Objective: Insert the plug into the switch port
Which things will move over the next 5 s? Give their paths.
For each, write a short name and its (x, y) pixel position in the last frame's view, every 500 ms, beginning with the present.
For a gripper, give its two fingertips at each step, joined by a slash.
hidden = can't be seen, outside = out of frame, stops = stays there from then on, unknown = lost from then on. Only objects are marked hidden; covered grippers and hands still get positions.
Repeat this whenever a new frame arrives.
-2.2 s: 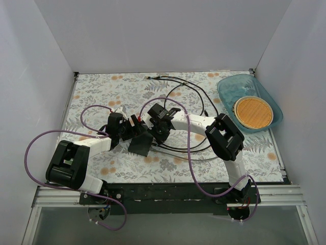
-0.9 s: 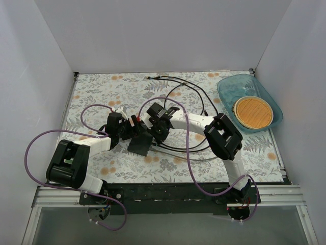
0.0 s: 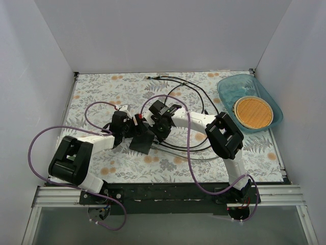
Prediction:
black network switch: (144, 138) (145, 137) (146, 137) (148, 137) (150, 135) (151, 134) (151, 134) (150, 134) (148, 134) stops
robot's left gripper: (138, 132)/(148, 129) (140, 131)/(150, 129) (141, 131)/(152, 130) (142, 131)/(153, 131) (144, 129)/(156, 129) (147, 128)/(157, 129) (147, 128)/(157, 130) (147, 128)/(157, 130) (136, 131)/(150, 131) (135, 127)/(148, 124) (135, 124)/(148, 122)
robot's right gripper: (160, 141)/(160, 141) (161, 140)/(161, 140) (162, 140)/(162, 140) (163, 141)/(163, 141) (165, 139)/(165, 139) (167, 138)/(167, 138) (167, 138)/(167, 138) (168, 138)/(168, 138) (164, 138)/(164, 138) (154, 132)/(154, 132) (158, 135)/(158, 135)

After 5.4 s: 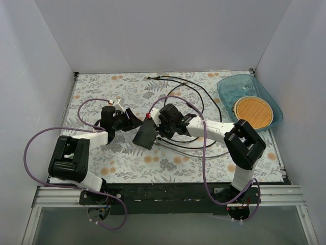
robot's left gripper: (138, 124)/(143, 122) (142, 125)/(146, 124) (139, 124)/(144, 123) (139, 127)/(144, 126) (141, 127)/(146, 126) (141, 127)/(146, 126) (141, 127)/(146, 126) (142, 127)/(147, 126) (143, 126)/(149, 125) (146, 127)/(152, 126) (148, 129)/(155, 127)
robot's right gripper: (162, 135)/(162, 135) (165, 135)/(165, 135) (166, 136)/(166, 136) (165, 136)/(165, 136) (165, 136)/(165, 136) (164, 136)/(164, 136) (163, 136)/(163, 136) (163, 136)/(163, 136) (163, 136)/(163, 136) (165, 137)/(165, 137) (168, 138)/(168, 138)

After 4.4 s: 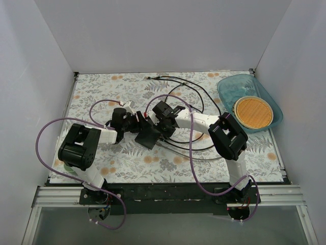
robot's left gripper: (146, 127)/(152, 126) (148, 128)/(154, 126) (146, 130)/(156, 127) (140, 132)/(151, 126) (132, 113)/(145, 107) (131, 102)/(144, 95) (132, 111)/(145, 104) (135, 111)/(147, 104) stops
robot's right gripper: (165, 137)/(165, 137) (167, 138)/(167, 138) (167, 138)/(167, 138) (160, 137)/(165, 131) (158, 122)/(168, 113) (159, 95)/(172, 90) (172, 89)/(184, 88) (167, 92)/(178, 93) (161, 93)/(170, 94) (158, 100)/(159, 100) (164, 103)/(164, 103)

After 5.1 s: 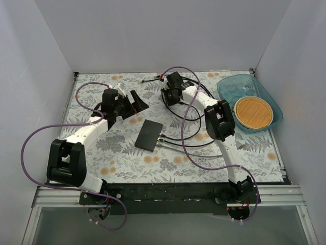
black cable with plugs: (182, 109) (185, 112) (184, 114) stops
short black cable: (181, 109) (186, 116) (190, 120) (190, 120) (189, 120) (189, 119) (187, 120) stops
robot's left gripper: (136, 112)/(148, 106) (136, 113)/(148, 106) (138, 114)/(149, 108) (138, 114)/(150, 108) (139, 114)/(150, 108) (139, 114)/(150, 108) (140, 116)/(150, 111) (145, 111)/(151, 109) (153, 113)/(157, 113) (156, 112)/(157, 112) (154, 110)/(155, 109)
robot's right gripper: (167, 106)/(167, 106) (172, 117)/(172, 117) (172, 131)/(172, 131) (162, 118)/(170, 113) (162, 110)/(168, 107) (163, 107)/(164, 106) (158, 114)/(159, 113) (155, 119)/(156, 118) (155, 117)/(156, 117) (157, 116)/(158, 116) (160, 107)/(167, 101)

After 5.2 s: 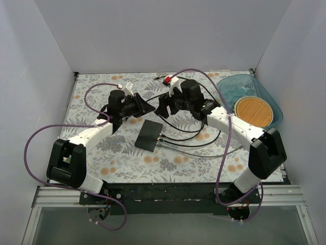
robot's right gripper: (156, 111)/(164, 104) (155, 118)/(162, 112) (156, 119)/(160, 115) (159, 118)/(159, 118) (159, 121)/(159, 121) (159, 121)/(159, 121) (160, 118)/(160, 118) (161, 118)/(161, 118) (161, 120)/(161, 120) (159, 117)/(167, 108) (155, 122)/(161, 115)

